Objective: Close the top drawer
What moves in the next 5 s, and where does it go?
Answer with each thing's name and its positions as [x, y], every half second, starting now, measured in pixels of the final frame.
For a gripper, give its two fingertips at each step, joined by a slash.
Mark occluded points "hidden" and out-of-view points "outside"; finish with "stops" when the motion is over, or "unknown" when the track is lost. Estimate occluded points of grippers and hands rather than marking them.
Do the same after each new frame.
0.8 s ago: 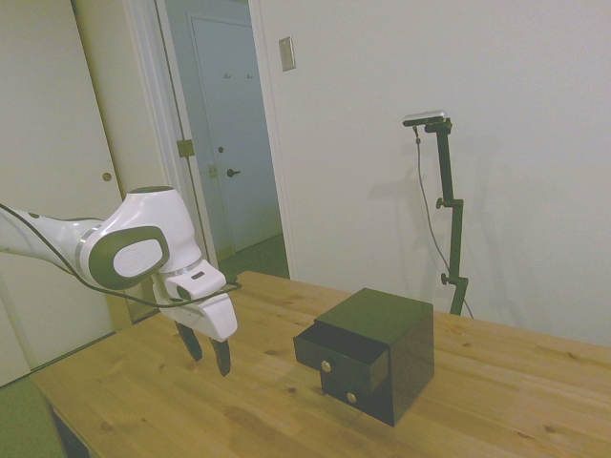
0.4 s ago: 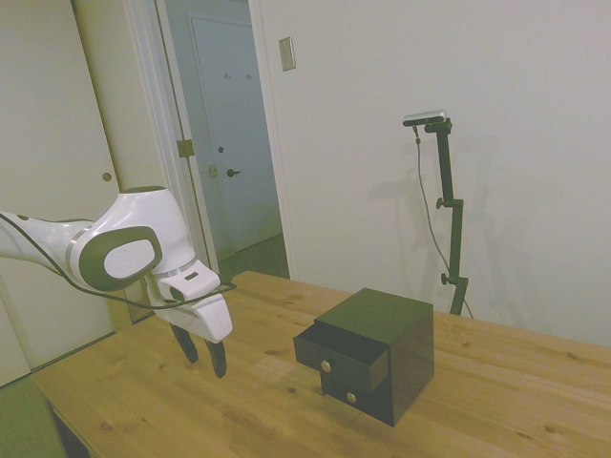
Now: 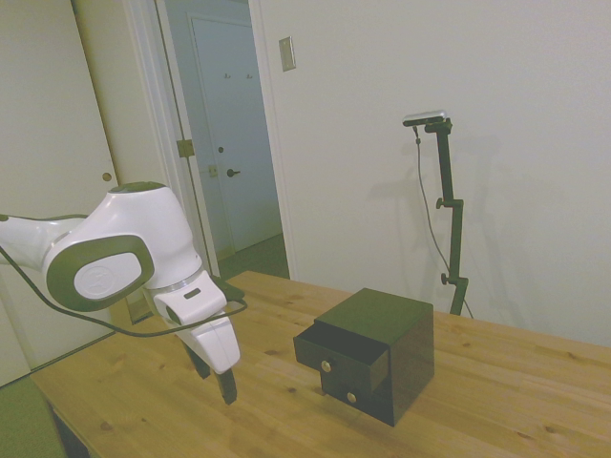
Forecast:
black drawer with gold knob: [346, 351] [346, 351] [346, 351] [347, 350] [349, 349] [354, 346] [359, 342] [362, 337] [366, 334] stops
gripper: [229, 395]/[206, 373] [296, 406]/[266, 375] [321, 388]/[290, 364] [327, 384]/[301, 364] [332, 378]/[316, 366] [330, 366]/[329, 365] [341, 355]/[341, 355] [352, 351]/[352, 351] [361, 347]/[361, 347] [365, 345]/[365, 345] [350, 336]/[350, 336]

